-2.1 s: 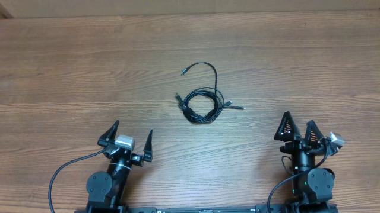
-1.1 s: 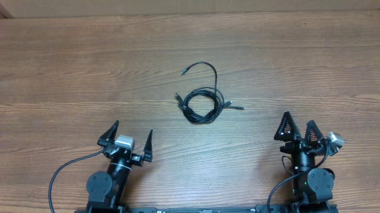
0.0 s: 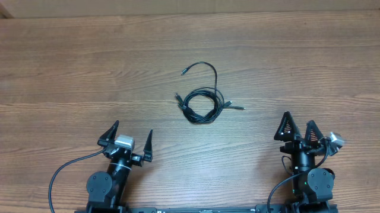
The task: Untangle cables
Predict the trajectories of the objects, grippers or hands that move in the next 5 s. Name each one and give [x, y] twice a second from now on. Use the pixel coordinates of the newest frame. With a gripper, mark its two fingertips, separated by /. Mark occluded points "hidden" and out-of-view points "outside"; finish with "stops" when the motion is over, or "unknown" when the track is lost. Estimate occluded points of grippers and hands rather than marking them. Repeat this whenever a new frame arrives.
black cable with silver plugs: [204, 96] [204, 96] [204, 96] [204, 96] [204, 96] [204, 96] [204, 96] [204, 96] [205, 97] [208, 96] [225, 72]
long black cable: [204, 106] [204, 106] [204, 106] [204, 106] [204, 106] [204, 106] [204, 106] [204, 106] [205, 107] [207, 106] [225, 78]
black cable with black plugs: [202, 106] [202, 106] [202, 106] [202, 106] [202, 106] [202, 106] [202, 106] [202, 106] [203, 107] [206, 106] [224, 80]
robot's left gripper: [119, 122]/[150, 130] [119, 121]/[150, 129] [120, 117]/[153, 131] [130, 96]/[161, 110] [187, 99]/[212, 119] [205, 88]/[224, 94] [217, 104]/[223, 105] [215, 103]/[220, 103] [215, 104]/[219, 104] [215, 108]/[216, 108] [221, 71]/[221, 71]
robot's right gripper: [287, 113]/[309, 121] [284, 114]/[306, 120] [273, 122]/[300, 122] [269, 103]/[299, 109] [267, 85]/[296, 95] [283, 87]/[311, 101] [282, 89]/[310, 103] [282, 89]/[310, 103] [282, 89]/[310, 103] [282, 89]/[310, 103] [265, 80]/[287, 91]

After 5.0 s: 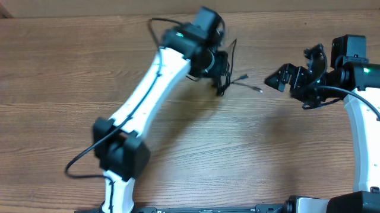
black cable with silver plugs: [226, 71] [214, 79] [214, 77] [217, 78] [222, 78] [207, 81] [159, 102] [145, 106] stops
long black cable: [226, 78] [211, 81] [212, 80] [216, 82] [224, 82] [217, 86] [157, 106] [139, 112] stops
black cable with black plugs: [225, 79] [210, 82] [211, 81] [215, 82] [224, 83] [218, 88] [154, 107] [135, 115] stops
robot's left gripper: [221, 73]/[221, 73] [215, 71]/[215, 71] [214, 66]/[214, 66] [217, 66]/[217, 66] [203, 63]/[203, 63] [159, 62]/[159, 62] [154, 64]/[157, 64] [166, 65]/[178, 67] [138, 76]/[151, 74] [138, 88]/[154, 86] [139, 94]/[157, 94]
robot's right gripper: [267, 82]/[290, 93] [230, 77]/[247, 79] [222, 76]/[242, 79] [216, 77]/[231, 79] [252, 78]/[255, 79] [263, 96]/[266, 98] [240, 96]/[253, 101] [258, 93]/[274, 103] [260, 93]/[279, 105] stops

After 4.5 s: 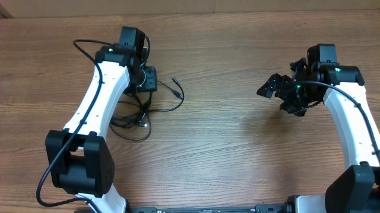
black cable with silver plugs: [144, 106] [144, 106] [144, 106] [146, 105] [150, 104] [176, 93] [202, 83] [229, 72] [229, 73] [205, 64] [181, 70]
long black cable: [138, 111] [138, 111] [138, 111] [140, 111] [144, 111] [170, 105] [196, 99] [222, 93] [226, 93] [233, 93] [236, 91]
black cable with black plugs: [134, 114] [134, 114] [134, 114] [136, 115] [140, 115] [166, 111] [192, 106] [217, 102] [218, 102] [222, 101] [223, 97]
robot's left gripper: [138, 88]/[154, 86] [139, 94]/[157, 94] [145, 96]/[157, 96] [150, 99]/[155, 99] [167, 74]/[168, 74] [229, 20]/[229, 21] [239, 24]/[240, 24] [241, 30]/[241, 30] [230, 28]/[230, 28] [140, 44]/[140, 44] [80, 55]/[81, 55]
robot's right gripper: [259, 93]/[280, 106] [260, 93]/[281, 105] [260, 93]/[281, 105] [260, 93]/[281, 106] [260, 93]/[281, 105] [253, 85]/[271, 96] [253, 73]/[269, 83] [244, 77]/[257, 82] [252, 83]/[252, 83] [261, 86]/[261, 86] [271, 79]/[271, 79]

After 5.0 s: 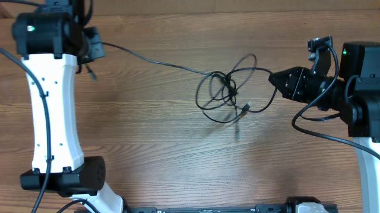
black cable with silver plugs: [181, 70] [211, 97] [231, 111] [235, 103] [247, 102] [249, 103] [240, 93] [218, 66] [188, 41] [177, 54] [182, 62]
long black cable: [236, 91] [244, 106] [251, 111] [258, 98] [270, 93] [272, 93] [269, 86] [256, 71] [218, 66] [186, 79] [189, 85]
black cable with black plugs: [223, 97] [236, 116] [245, 122] [249, 112] [258, 109] [260, 110] [249, 104] [223, 78] [187, 53] [173, 66] [179, 74]
robot's left gripper: [80, 55]/[81, 55] [105, 62]/[116, 60] [182, 57]/[192, 60] [237, 69]/[255, 74] [247, 73]/[262, 74] [263, 84]/[274, 84] [258, 80]/[258, 80] [207, 37]/[207, 37] [172, 9]/[173, 9] [179, 13]/[179, 13] [179, 21]/[179, 21]
robot's right gripper: [271, 79]/[271, 79] [271, 93]/[271, 93] [264, 83]/[264, 83] [277, 60]/[277, 60] [298, 56]/[298, 56] [298, 57]/[298, 57] [297, 63]/[297, 63] [310, 76]/[310, 76] [299, 82]/[302, 84] [264, 58]/[279, 64] [215, 50]/[227, 47]

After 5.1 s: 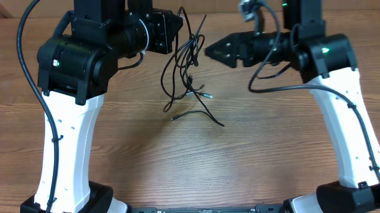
black cable with silver plugs: [183, 64] [181, 66] [172, 65] [152, 57] [132, 56] [116, 74] [133, 63] [143, 61] [153, 58] [158, 56] [156, 56]
long black cable: [190, 86] [188, 87] [190, 86] [200, 82] [207, 85] [207, 106] [217, 106] stops
black cable with black plugs: [180, 76] [179, 79] [179, 84] [180, 91] [180, 100] [177, 119] stops
robot's left gripper: [179, 22]/[179, 22] [180, 26]/[181, 26] [179, 31]/[179, 31] [147, 19]/[147, 19] [73, 15]/[73, 15] [74, 10]/[74, 10] [100, 1]/[101, 1] [118, 17]/[118, 17] [128, 7]/[128, 7] outside outside
robot's right gripper: [206, 53]/[218, 50] [196, 52]/[209, 50] [207, 51]/[207, 51] [274, 61]/[274, 61] [296, 73]/[296, 73] [292, 71]/[300, 76] [256, 70]/[274, 76] [205, 86]/[222, 84] [186, 98]/[201, 93] [183, 95]/[198, 89] [159, 96]/[172, 84]

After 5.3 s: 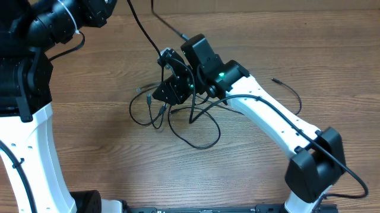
black cable with silver plugs: [156, 54] [162, 60] [165, 64] [178, 50] [177, 52] [178, 57] [180, 63] [182, 68] [182, 70] stops
robot's left gripper: outside outside [104, 5]/[104, 5] [112, 15]/[112, 15] [120, 19]/[121, 18] [149, 30]/[153, 29] [155, 31]/[167, 31] [154, 29]/[175, 29] [172, 40]/[188, 25] [170, 52]/[183, 33] [161, 44]/[172, 17]
robot's right gripper: [158, 95]/[165, 88] [191, 103]/[191, 103] [212, 109]/[212, 109] [209, 48]/[209, 48] [206, 48]/[206, 48] [187, 15]/[187, 15] [185, 26]/[185, 26] [184, 31]/[184, 31] [184, 32]/[184, 32] [185, 33]/[185, 33] [181, 32]/[181, 32]

